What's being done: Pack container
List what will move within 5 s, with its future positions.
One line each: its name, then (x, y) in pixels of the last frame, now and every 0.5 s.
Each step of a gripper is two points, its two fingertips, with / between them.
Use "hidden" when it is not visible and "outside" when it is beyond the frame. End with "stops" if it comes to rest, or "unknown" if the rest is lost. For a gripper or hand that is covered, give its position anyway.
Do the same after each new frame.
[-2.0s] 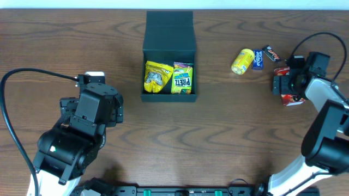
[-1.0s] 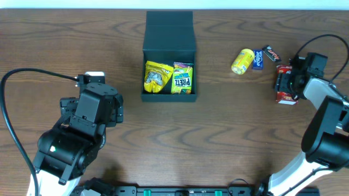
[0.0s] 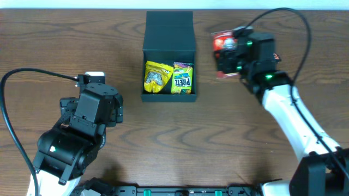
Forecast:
red Hello Panda box: (226, 54) (187, 68) (181, 75) (181, 76) (182, 76) (182, 76) (184, 75) stops
right gripper: (216, 60)/(238, 58) (178, 74)/(198, 72) (172, 75)/(192, 78) (171, 65)/(195, 67) (167, 73)/(184, 72) (159, 77)/(174, 73) (163, 76)/(176, 72) (168, 75)/(179, 72) (200, 50)/(220, 53) (233, 29)/(260, 39) (235, 41)/(262, 55)

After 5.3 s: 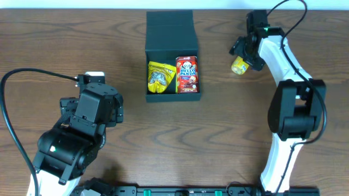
yellow candy bottle: (243, 62) (243, 61) (219, 41) (195, 21) (168, 50) (162, 59) (162, 63) stops
right gripper: (232, 50)/(260, 65) (232, 57)/(252, 67) (211, 34)/(225, 51) (190, 12)/(198, 35) (173, 40)/(169, 59) (168, 50)/(165, 67) (167, 54)/(165, 71) (184, 45)/(193, 52) (201, 36)/(220, 34) (228, 29)/(256, 25) (242, 41)/(268, 42)

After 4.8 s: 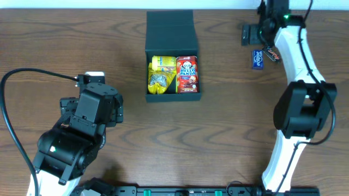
blue gum pack: (257, 59) (257, 59) (256, 60) (251, 60) (249, 59) (233, 39) (190, 56) (178, 68) (176, 76) (173, 83) (174, 83)
right gripper: (243, 36)/(269, 36) (239, 50)/(266, 52) (242, 54)/(262, 57) (245, 56)/(257, 59) (243, 55)/(255, 58) (227, 38)/(240, 40) (184, 56)/(196, 53) (172, 67)/(184, 63) (169, 73)/(181, 70) (166, 79)/(179, 78) (199, 68)/(213, 67)

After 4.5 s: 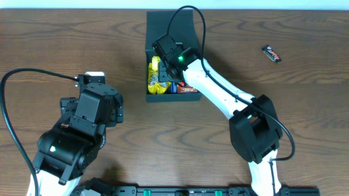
small black chocolate bar: (272, 54) (272, 54) (272, 54) (272, 54) (272, 54) (268, 54) (246, 46) (189, 53) (166, 73) (167, 77) (168, 77)
right gripper: (166, 79)/(179, 78) (199, 68)/(213, 67) (231, 56)/(247, 55) (264, 45)/(281, 44) (263, 53)/(278, 50) (264, 51)/(273, 50) (243, 42)/(250, 41) (185, 49)/(192, 48) (161, 70)/(169, 68) (158, 68)/(171, 67) (185, 38)/(199, 38)

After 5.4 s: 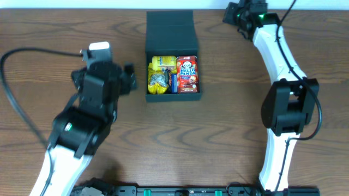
dark green box with hinged lid: (172, 56) (172, 56) (172, 56) (172, 56) (172, 53) (172, 50) (173, 52) (173, 59) (173, 68) (173, 75) (173, 75)
left gripper: (76, 75)/(130, 69) (103, 55)/(124, 54) (123, 41)/(124, 43) (137, 39)/(137, 41) (145, 41)/(145, 43) (147, 36)/(147, 38) (145, 26)/(145, 29) (141, 24)/(141, 26) (136, 29)/(136, 31) (128, 35)/(128, 38) (125, 56)/(125, 59)
right gripper: (224, 19)/(228, 21) (228, 19)/(231, 21) (221, 26)/(221, 28) (201, 36)/(202, 38) (196, 35)/(197, 37) (197, 31)/(197, 33) (201, 29)/(201, 31) (205, 29)/(205, 31) (213, 25)/(213, 27) (224, 20)/(224, 22) (213, 45)/(214, 47)

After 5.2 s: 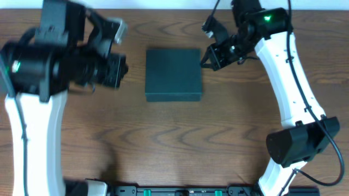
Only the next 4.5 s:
left gripper: (127, 68)/(127, 70) (129, 124)/(128, 127) (135, 128)/(134, 131) (140, 133)/(140, 135) (141, 134)/(141, 136) (74, 108)/(115, 103) (71, 119)/(108, 113) (71, 125)/(109, 115) stops
right gripper: (201, 64)/(202, 66) (217, 78)/(218, 81) (214, 102)/(215, 104) (212, 126)/(212, 128) (210, 140)/(210, 142) stops

